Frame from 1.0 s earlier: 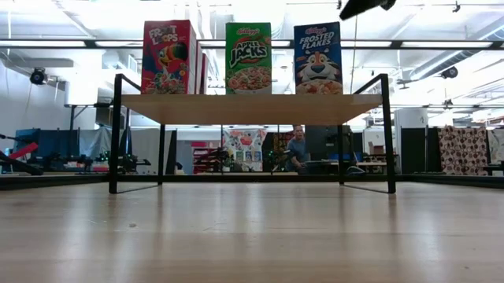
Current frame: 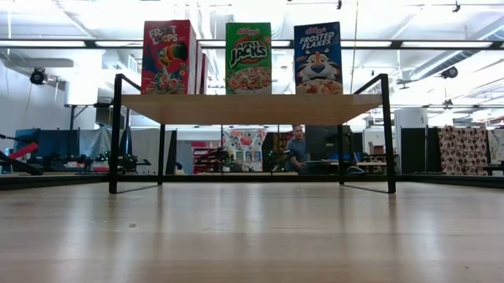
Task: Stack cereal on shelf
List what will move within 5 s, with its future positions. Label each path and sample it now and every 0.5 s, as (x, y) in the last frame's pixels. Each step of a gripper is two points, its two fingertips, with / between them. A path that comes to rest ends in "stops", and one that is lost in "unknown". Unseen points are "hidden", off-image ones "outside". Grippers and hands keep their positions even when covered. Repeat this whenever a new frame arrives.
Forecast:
robot's left gripper: outside outside outside outside outside outside outside outside outside outside (93, 3)/(93, 3)
robot's right gripper: outside (288, 21)/(288, 21) (285, 28)/(285, 28) (290, 30)/(290, 30) (291, 30)/(291, 30) (286, 10)/(286, 10) outside outside outside outside outside

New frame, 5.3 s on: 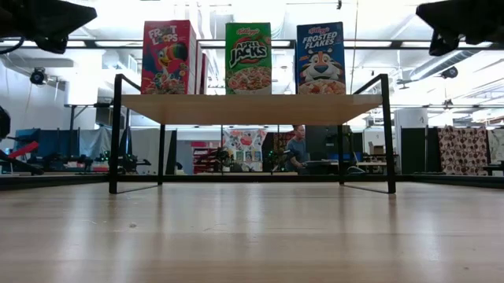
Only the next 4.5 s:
robot's left gripper: (94, 9)/(94, 9) (95, 36)/(95, 36) stops
robot's right gripper: (414, 14)/(414, 14) (413, 45)/(413, 45) (412, 48)/(412, 48) stops

